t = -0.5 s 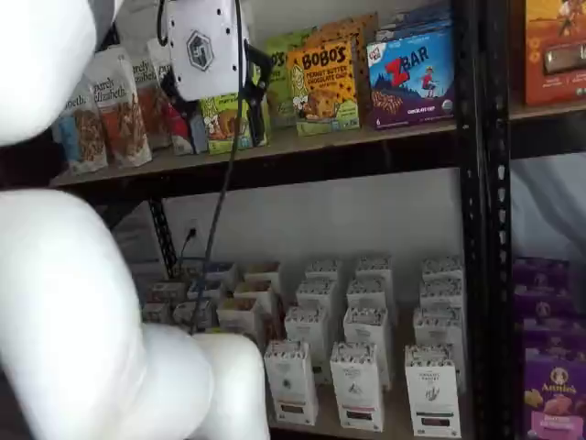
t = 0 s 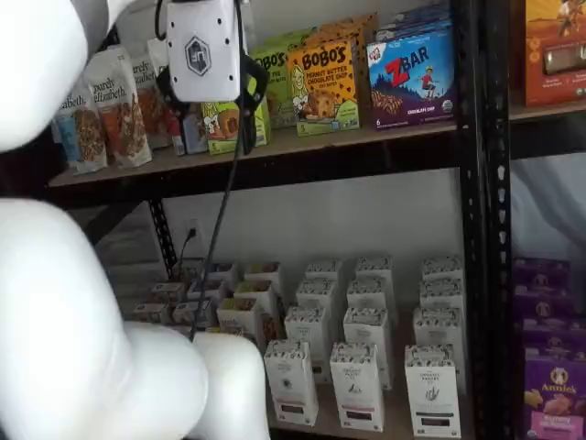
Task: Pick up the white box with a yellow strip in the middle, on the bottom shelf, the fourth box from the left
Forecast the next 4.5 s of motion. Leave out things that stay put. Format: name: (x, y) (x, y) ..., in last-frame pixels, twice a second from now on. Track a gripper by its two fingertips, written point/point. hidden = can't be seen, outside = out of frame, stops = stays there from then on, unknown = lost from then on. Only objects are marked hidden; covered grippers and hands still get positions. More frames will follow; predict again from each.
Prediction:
gripper: (191, 139)/(246, 141) (194, 153)/(246, 153) (195, 177)/(243, 175) (194, 213)/(238, 209) (196, 239)/(238, 237) (205, 262)/(243, 260) (212, 281)/(249, 282) (223, 307)/(257, 309) (235, 320)/(269, 322) (243, 322)/(276, 324)

